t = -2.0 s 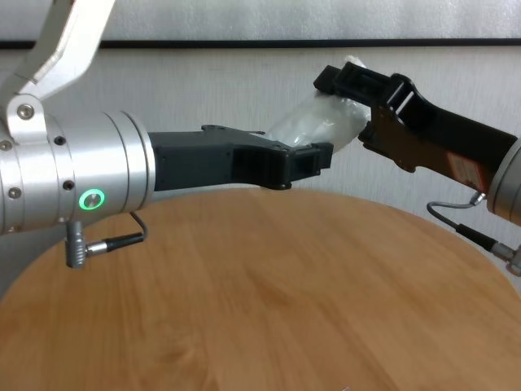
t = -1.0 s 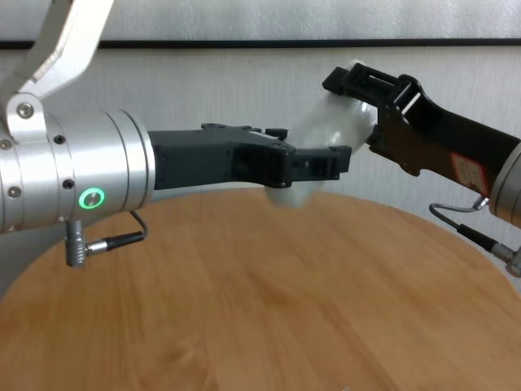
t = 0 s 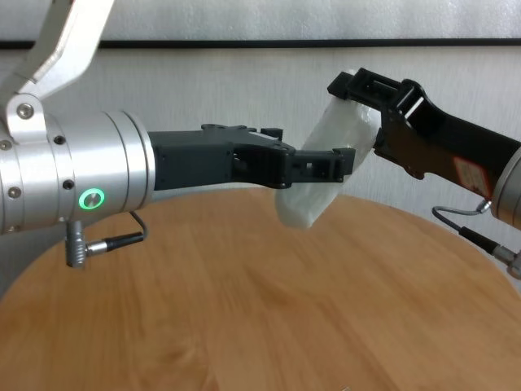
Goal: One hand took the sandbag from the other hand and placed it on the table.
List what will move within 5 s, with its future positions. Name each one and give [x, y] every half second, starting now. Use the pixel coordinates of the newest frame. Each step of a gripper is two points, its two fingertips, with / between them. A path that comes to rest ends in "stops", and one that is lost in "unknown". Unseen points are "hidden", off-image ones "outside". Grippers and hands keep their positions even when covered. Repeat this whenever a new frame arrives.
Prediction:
white plastic-wrapped sandbag: [328, 153] [329, 153] [331, 155] [343, 162] [366, 171] [390, 181] [405, 192] [418, 204] [435, 222] [450, 239] [453, 250]
robot's right gripper: [339, 76]/[353, 113] [339, 76]/[354, 113] [342, 79]/[357, 115] [353, 89]/[370, 123] [374, 101]/[392, 133] [396, 113]/[416, 143] [412, 124]/[433, 152] [423, 143]/[447, 169] [437, 165]/[464, 187] [448, 184]/[477, 204] [443, 200]/[473, 218]

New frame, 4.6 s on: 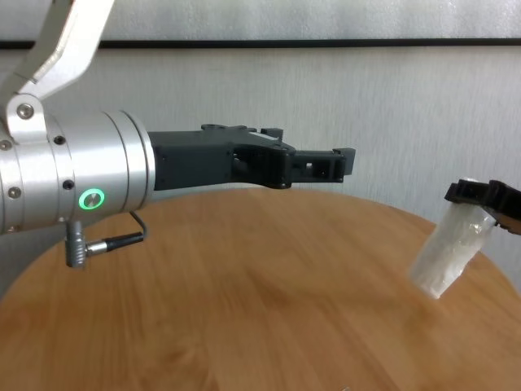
white plastic-wrapped sandbag: [453, 243] [453, 251] [453, 260] [454, 265] [455, 266] [455, 266] [461, 263] [492, 266] [483, 275] [460, 271] [458, 270]
robot's left gripper: [283, 118]/[350, 134] [283, 118]/[350, 134] [283, 118]/[350, 134] [283, 118]/[350, 134] [283, 118]/[350, 134] [283, 118]/[350, 134] [283, 118]/[350, 134] [283, 118]/[350, 134] [283, 118]/[350, 134] [283, 117]/[349, 133] [270, 110]/[338, 123]
robot's right gripper: [449, 187]/[478, 207] [441, 202]/[471, 220] [435, 206]/[467, 224] [431, 201]/[474, 226] [430, 199]/[477, 227] [428, 196]/[476, 224] [418, 171]/[466, 193] [399, 134]/[447, 151] [389, 125]/[436, 141] [386, 126]/[434, 141] [355, 126]/[405, 137]

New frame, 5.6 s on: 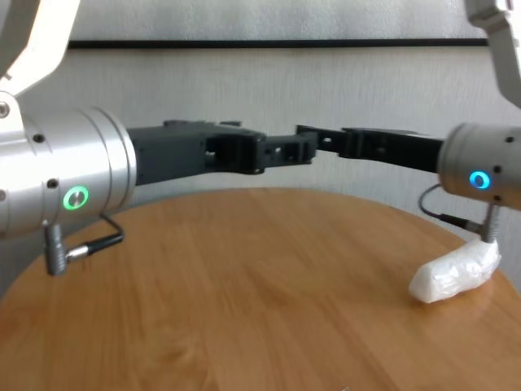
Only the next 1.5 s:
robot's left gripper: [235, 114]/[305, 122] [210, 130]/[281, 136] [205, 132]/[276, 139] [206, 131]/[277, 138]
robot's right gripper: [295, 129]/[347, 134] [266, 130]/[319, 132] stops

